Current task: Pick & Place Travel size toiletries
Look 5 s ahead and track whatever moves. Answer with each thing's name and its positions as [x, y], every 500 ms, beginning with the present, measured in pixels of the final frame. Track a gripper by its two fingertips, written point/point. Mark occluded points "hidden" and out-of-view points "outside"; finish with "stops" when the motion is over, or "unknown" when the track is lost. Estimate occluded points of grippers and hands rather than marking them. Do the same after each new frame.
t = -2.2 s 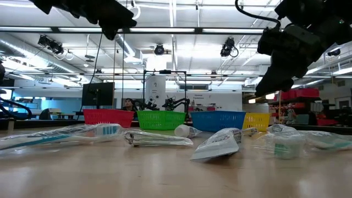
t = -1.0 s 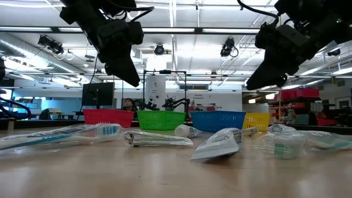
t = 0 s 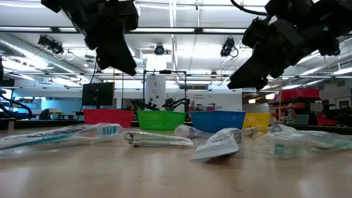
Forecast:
robot's left gripper: [135, 74]/[136, 68] [144, 85]/[146, 80] [147, 84]/[150, 79] [147, 84]/[150, 79] [147, 84]/[150, 79] [147, 83]/[151, 77] [149, 87]/[150, 82] [166, 119]/[167, 118] [170, 128]/[170, 128] [172, 138]/[173, 139] [172, 138]/[172, 139]
robot's right gripper: [230, 80]/[228, 87] [213, 92]/[212, 98] [201, 111]/[201, 112] [203, 133]/[201, 129] [193, 121]/[190, 119] [179, 127]/[177, 120] [174, 96]/[176, 91] [243, 73]/[241, 73] [264, 86]/[263, 84] [262, 91]/[261, 88] [262, 91]/[261, 89]

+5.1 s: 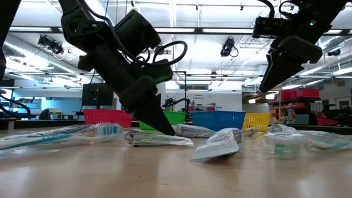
small white toothpaste tube: [190, 131] [180, 117] [145, 81] [123, 92] [112, 107] hidden hidden hidden hidden hidden hidden
robot's left gripper: [172, 137]/[172, 137] [161, 120]/[161, 120] [130, 82]/[131, 81] [111, 90]/[113, 91] [103, 108]/[106, 109] [102, 111]/[106, 113] [105, 108]/[110, 110] [122, 78]/[124, 76] [132, 52]/[132, 47] [137, 45]/[137, 40] [141, 34]/[141, 27]
robot's right gripper: [262, 91]/[261, 89] [262, 91]/[261, 89] [261, 91]/[260, 89] [260, 90]/[260, 88] [259, 90]/[259, 88] [260, 90]/[259, 88] [254, 86]/[253, 86] [245, 79]/[242, 82] stops

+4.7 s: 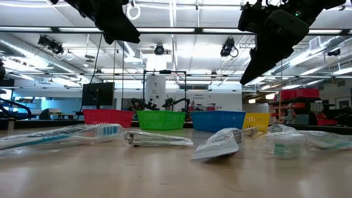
wrapped metal nail clipper: [127, 133] [127, 133] [127, 133] [127, 133] [127, 133] [127, 133] [127, 133] [132, 124] [165, 86] hidden hidden
robot's left gripper: [139, 41]/[139, 35] [142, 41]/[142, 35] [145, 42]/[145, 35] [144, 68]/[145, 63] [134, 106]/[137, 104] [123, 128]/[127, 128] [122, 134]/[126, 134] [133, 127]/[135, 127] [171, 87]/[173, 86] [165, 106]/[167, 105] [163, 119]/[165, 119]

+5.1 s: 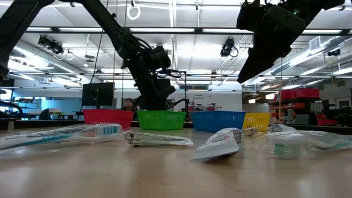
dark disposable razor: [70, 139] [70, 139] [70, 139] [70, 139] [70, 139] [70, 139] [70, 139] [70, 139] [75, 131] [109, 86] [170, 18]
robot's left gripper: [162, 120]/[165, 119] [161, 117]/[166, 116] [166, 89]/[171, 87] [160, 72]/[164, 69] [146, 66]/[149, 62] [95, 99]/[99, 97] [80, 131]/[85, 129] [84, 125]/[88, 121] [89, 139]/[91, 138] [133, 82]/[135, 80] [181, 16]/[182, 13]
robot's right gripper: [240, 78]/[239, 81] [240, 78]/[239, 82] [248, 81]/[245, 85] [266, 88]/[259, 92] [269, 90]/[262, 94] [267, 88]/[260, 92] [254, 79]/[248, 85] [253, 79]/[248, 85] [254, 79]/[248, 85] [234, 67]/[231, 74] [195, 28]/[198, 39]

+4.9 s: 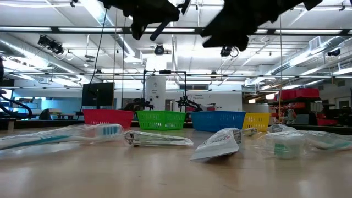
dark disposable razor: [169, 19] [174, 11] [174, 12] [176, 13] [192, 34] [211, 61] [213, 97] hidden hidden hidden hidden
robot's left gripper: [179, 18]/[179, 14] outside outside [187, 3]/outside [181, 24]/[184, 17] [176, 34]/[180, 28] [176, 34]/[180, 28] [176, 34]/[180, 28] [175, 36]/[179, 31] [164, 55]/[167, 49] [164, 55]/[167, 50]
robot's right gripper: [201, 36]/[203, 46] [175, 8]/[176, 21] [169, 9]/[169, 16] [171, 14]/[171, 16] [181, 29]/[182, 31] [208, 70]/[210, 71] [213, 106]/[214, 106] [214, 119]/[216, 120] [210, 118]/[215, 120] [212, 90]/[215, 93] [255, 81]/[254, 88]

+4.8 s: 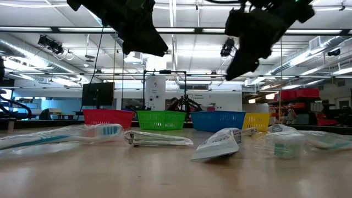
toothbrush in clear wrapper: hidden hidden hidden hidden hidden hidden [315, 94] [276, 94] [261, 93] [254, 101] [252, 109]
robot's left gripper: [164, 55]/[167, 49] [164, 54]/[168, 49] [164, 54]/[168, 49] [164, 54]/[168, 49] [158, 62]/[160, 56] [158, 61]/[161, 56] [159, 61]/[161, 55] [159, 61]/[161, 55] [159, 61]/[161, 55] [159, 61]/[161, 55] [161, 58]/[163, 52]
robot's right gripper: [228, 75]/[227, 80] [322, 85]/[323, 95] outside outside outside outside [286, 83]/[287, 84] [264, 88]/[265, 88] [249, 83]/[250, 83] [247, 88]/[248, 88] [242, 101]/[243, 101]

